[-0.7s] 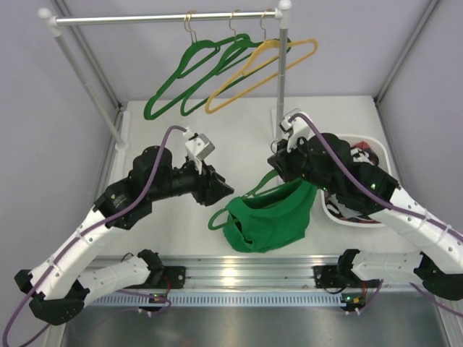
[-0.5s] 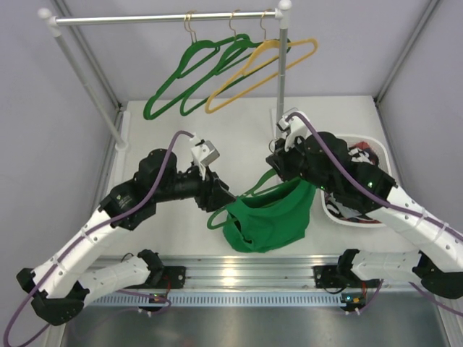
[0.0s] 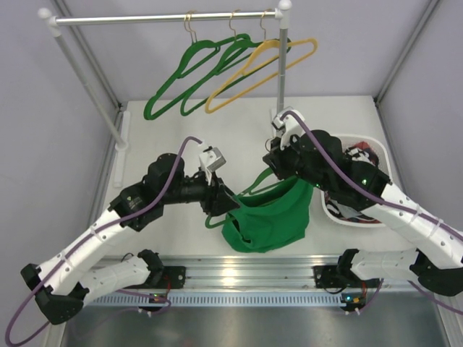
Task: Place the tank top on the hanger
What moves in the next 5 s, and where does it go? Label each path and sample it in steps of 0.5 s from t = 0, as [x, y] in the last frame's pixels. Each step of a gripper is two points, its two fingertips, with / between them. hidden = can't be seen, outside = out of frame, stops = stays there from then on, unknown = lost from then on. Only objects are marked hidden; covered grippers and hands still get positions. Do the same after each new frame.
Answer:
green tank top: [268, 218] [267, 216] [257, 207] [242, 199] [208, 177] [157, 154] [141, 134] [132, 127] [130, 126] [129, 125] [126, 124]
green hanger: [260, 191] [256, 187] [237, 176] [212, 171] [173, 154] [124, 122] [112, 95] [102, 76] [102, 75] [98, 76] [96, 77]
robot's left gripper: [234, 195]/[240, 205] [238, 198]/[239, 199] [222, 187]/[223, 187] [204, 190]/[205, 191] [169, 173]/[170, 173] [125, 140]/[127, 139] [108, 115]/[110, 115] [96, 93]/[99, 93] [98, 93]/[100, 92] [88, 93]/[100, 89] [119, 90]/[131, 88]
robot's right gripper: [264, 157]/[266, 156] [261, 155]/[262, 154] [252, 154]/[266, 147] [258, 151]/[272, 143] [264, 153]/[277, 146] [264, 156]/[276, 148] [266, 148]/[278, 140] [264, 148]/[276, 140] [261, 148]/[273, 141] [263, 150]/[275, 141] [262, 159]/[280, 147]

